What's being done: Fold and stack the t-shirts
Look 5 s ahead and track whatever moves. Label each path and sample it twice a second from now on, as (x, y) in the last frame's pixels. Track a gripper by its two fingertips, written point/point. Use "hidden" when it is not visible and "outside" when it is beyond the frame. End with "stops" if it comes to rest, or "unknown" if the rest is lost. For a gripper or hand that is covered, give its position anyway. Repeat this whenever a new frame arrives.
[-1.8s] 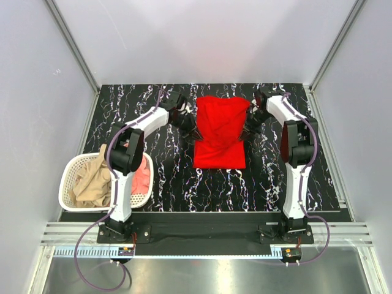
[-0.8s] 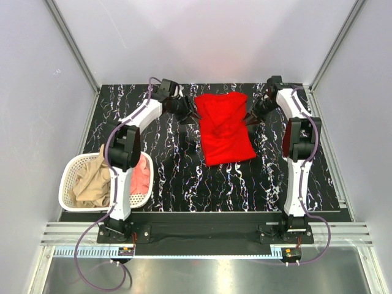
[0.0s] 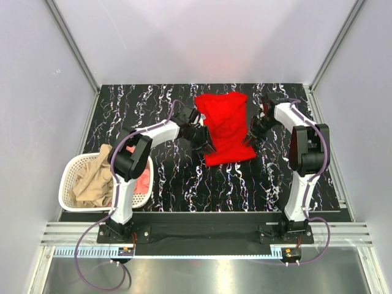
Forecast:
red t-shirt: (224, 129) (219, 138) (214, 148) (212, 152) (212, 151) (215, 145) (221, 139) stops
robot's left gripper: (212, 154)/(216, 151) (205, 164)/(210, 162) (187, 182)/(193, 182) (186, 166)/(194, 166) (179, 171)/(185, 170) (176, 171)/(183, 170) (184, 161)/(191, 160) (205, 143)/(210, 140) (204, 140)/(208, 137) stops
robot's right gripper: (243, 144)/(247, 146) (239, 161)/(243, 163) (242, 172)/(248, 174) (210, 161)/(222, 162) (205, 160)/(220, 160) (211, 146)/(225, 147) (219, 146)/(234, 146) (231, 133)/(243, 136) (244, 137)/(249, 139) (241, 133)/(248, 136) (241, 138)/(243, 139)

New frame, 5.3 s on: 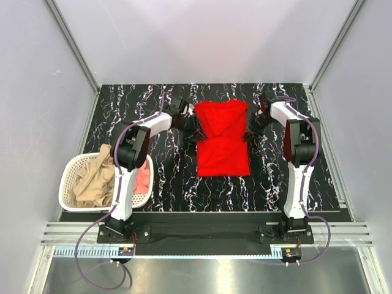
red t-shirt: (222, 139) (222, 139) (222, 139) (222, 139) (222, 139) (222, 139) (222, 139) (221, 141) (214, 154) (213, 149) (212, 140)
robot's left gripper: (202, 141)/(207, 138) (191, 132)/(202, 128) (188, 179)/(199, 174) (191, 182)/(200, 174) (197, 179)/(201, 172) (200, 176)/(201, 174) (200, 175)/(201, 175) (199, 175)/(199, 175) (188, 190)/(189, 190) (188, 155)/(189, 155) (188, 123)/(189, 122)
robot's right gripper: (242, 140)/(245, 141) (245, 141)/(258, 147) (243, 171)/(255, 179) (243, 170)/(254, 178) (243, 171)/(254, 179) (243, 171)/(253, 179) (242, 171)/(250, 178) (246, 175)/(246, 175) (241, 189)/(241, 189) (239, 150)/(239, 150) (233, 118)/(233, 118)

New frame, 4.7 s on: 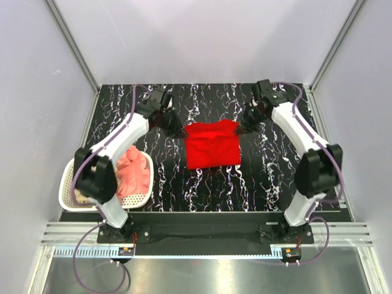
red t-shirt: (213, 145) (212, 137) (212, 135) (212, 135) (212, 135) (214, 133) (216, 132) (216, 132) (216, 132) (213, 132) (215, 129)
robot's left gripper: (187, 137)/(188, 136) (187, 121)/(189, 120) (178, 114)/(182, 110) (196, 119)/(200, 116) (196, 122)/(198, 119) (192, 124)/(194, 121) (177, 135)/(181, 133) (172, 152)/(176, 150) (171, 156)/(176, 154) (170, 160)/(174, 158) (169, 166)/(173, 164)
robot's right gripper: (235, 133)/(235, 133) (230, 114)/(230, 114) (228, 107)/(234, 111) (228, 109)/(228, 110) (218, 114)/(218, 114) (218, 105)/(220, 109) (237, 92)/(249, 101) (235, 112)/(247, 117) (230, 117)/(241, 120) (225, 120)/(229, 121) (231, 119)/(231, 119)

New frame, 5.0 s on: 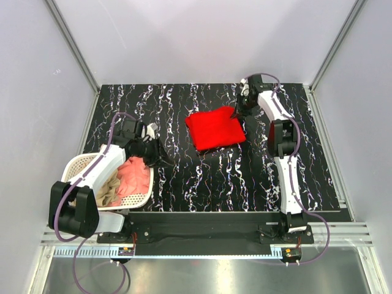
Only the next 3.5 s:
red t-shirt: (216, 129) (257, 116) (279, 108) (283, 103) (284, 101) (285, 100) stops
robot's left gripper: (168, 166)/(173, 164) (164, 173)/(168, 171) (165, 173)/(170, 171) (169, 163)/(173, 161) (171, 160)/(175, 157) (171, 160)/(175, 158) (176, 157)/(181, 154) (167, 163)/(175, 160)
robot's right gripper: (234, 118)/(234, 118) (272, 102)/(272, 102) (302, 92)/(302, 92) (301, 90)/(301, 90) (306, 89)/(306, 89) (300, 87)/(311, 93) (318, 72)/(337, 78) (263, 108)/(282, 117)

